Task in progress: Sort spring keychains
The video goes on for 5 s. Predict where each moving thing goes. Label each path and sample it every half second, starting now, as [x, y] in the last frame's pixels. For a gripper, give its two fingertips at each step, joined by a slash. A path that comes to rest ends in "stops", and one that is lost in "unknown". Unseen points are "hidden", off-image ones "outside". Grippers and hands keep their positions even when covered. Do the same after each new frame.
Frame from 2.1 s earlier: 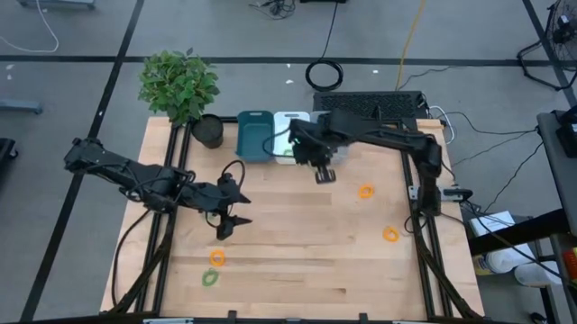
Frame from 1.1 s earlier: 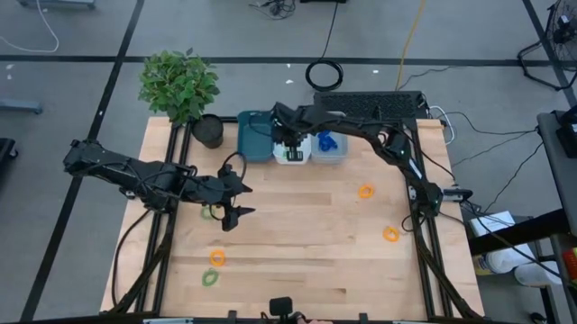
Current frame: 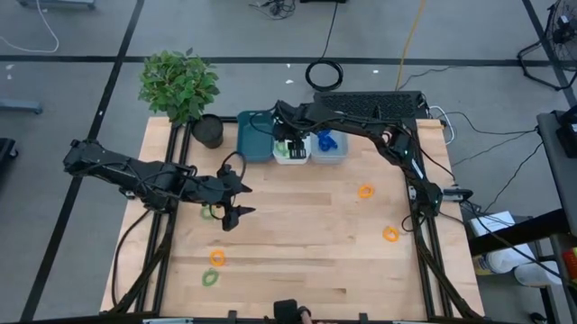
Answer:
orange spring keychain: [366, 191] [366, 191] [366, 191] [366, 191] hidden hidden hidden hidden hidden hidden [280, 205]
robot's left gripper: [252, 191]/[255, 208] [252, 191]/[255, 209] [251, 191]/[254, 209] [251, 191]/[254, 209] [251, 191]/[254, 209] [251, 191]/[254, 209] [251, 191]/[254, 209] [251, 191]/[254, 209] [252, 190]/[254, 209] [262, 188]/[261, 208] [278, 190]/[276, 212]
robot's right gripper: [290, 145]/[289, 134] [306, 145]/[307, 133] [339, 168]/[341, 155] [367, 188]/[369, 176] [367, 199]/[367, 187] [369, 201]/[369, 190] [365, 203]/[364, 197] [359, 197]/[359, 196] [306, 195]/[306, 195] [284, 208]/[284, 208] [281, 211]/[281, 211]

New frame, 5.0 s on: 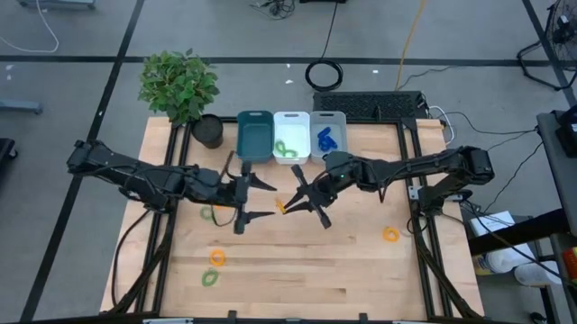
orange spring keychain: [280, 205] [281, 208] [281, 210] [273, 169] [268, 144] hidden hidden hidden hidden [264, 141] [264, 141]
robot's left gripper: [278, 190]/[276, 212] [285, 193]/[284, 211] [285, 206]/[284, 208] [277, 158]/[278, 159] [259, 131]/[260, 131] [256, 127]/[257, 127] [255, 139]/[256, 139] [253, 133]/[262, 136] [265, 140]/[274, 150] [277, 165]/[279, 180] [276, 183]/[273, 200]
robot's right gripper: [281, 211]/[281, 211] [282, 213]/[282, 213] [283, 214]/[282, 212] [300, 188]/[299, 172] [319, 162]/[322, 144] [323, 168]/[324, 150] [321, 173]/[322, 156] [321, 174]/[321, 157] [323, 177]/[324, 160] [337, 187]/[337, 171] [369, 212]/[368, 197]

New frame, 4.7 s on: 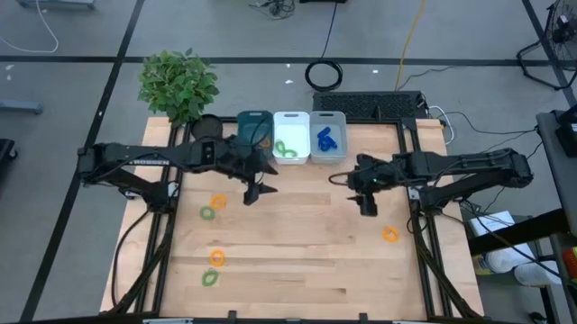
orange spring keychain: [390, 234] [390, 234] [390, 234] hidden hidden hidden hidden [327, 196] [304, 181] [282, 184] [274, 184]
robot's left gripper: [277, 174]/[277, 190] [275, 187]/[272, 205] [275, 190]/[272, 208] [275, 190]/[271, 208] [275, 190]/[271, 208] [275, 190]/[271, 208] [274, 189]/[271, 207] [275, 181]/[275, 199] [277, 174]/[280, 188] [270, 170]/[277, 180] [271, 173]/[278, 182]
robot's right gripper: [345, 198]/[345, 183] [376, 217]/[377, 203] [378, 220]/[387, 210] [382, 236]/[390, 229] [385, 242]/[393, 235] [389, 239]/[391, 238] [365, 225]/[365, 225] [322, 200]/[322, 200] [299, 183]/[299, 183] [276, 186]/[276, 186] [270, 185]/[270, 185]

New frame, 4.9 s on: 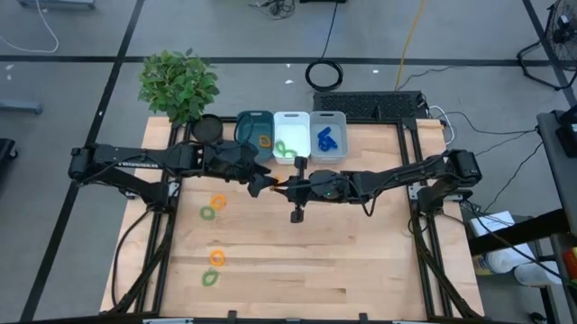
orange spring keychain: [275, 184] [272, 185] [274, 191] [277, 202] [272, 208] [268, 212] [271, 206] [262, 179] hidden hidden hidden
robot's left gripper: [271, 172]/[278, 181] [273, 177]/[275, 180] [274, 178]/[274, 179] [270, 198]/[270, 198] [272, 203]/[268, 216] [275, 208]/[271, 218] [272, 209]/[272, 210] [267, 182]/[267, 182] [256, 159]/[257, 159] [257, 141]/[257, 141] [255, 140]/[259, 140]
robot's right gripper: [271, 185]/[271, 185] [270, 185]/[270, 185] [272, 186]/[272, 185] [278, 206]/[278, 206] [273, 214]/[273, 214] [269, 215]/[269, 215] [273, 212]/[272, 209] [306, 181]/[310, 166] [319, 158]/[326, 144] [323, 161]/[329, 147] [323, 161]/[329, 147]

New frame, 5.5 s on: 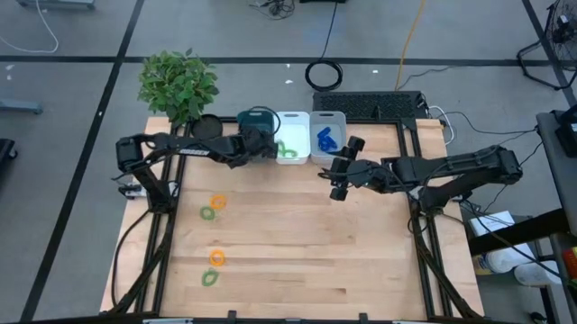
robot's left gripper: [252, 139]/[267, 142] [257, 143]/[268, 155] [255, 172]/[259, 190] [248, 199]/[249, 218] [246, 207]/[246, 226] [246, 207]/[246, 226] [241, 209]/[249, 223] [226, 211]/[239, 221] [215, 212]/[230, 220] [200, 210]/[216, 216] [209, 215]/[221, 220]
robot's right gripper: [322, 166]/[327, 152] [318, 172]/[322, 158] [317, 179]/[321, 166] [324, 191]/[324, 190] [345, 191]/[345, 191] [355, 183]/[355, 183] [368, 168]/[368, 168] stops

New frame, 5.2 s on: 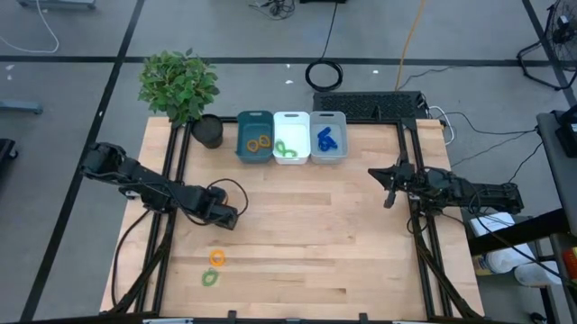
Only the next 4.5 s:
green spring keychain: hidden hidden [274, 198] hidden [292, 134] [296, 143] [297, 150] stops
robot's left gripper: [214, 218]/[220, 221] [245, 226]/[245, 226] [276, 204]/[276, 204] [293, 174]/[293, 174] [291, 140]/[291, 140] [294, 134]/[295, 138] [291, 135]/[295, 147] [273, 146]/[279, 160] [241, 168]/[251, 179] [215, 192]/[227, 201]

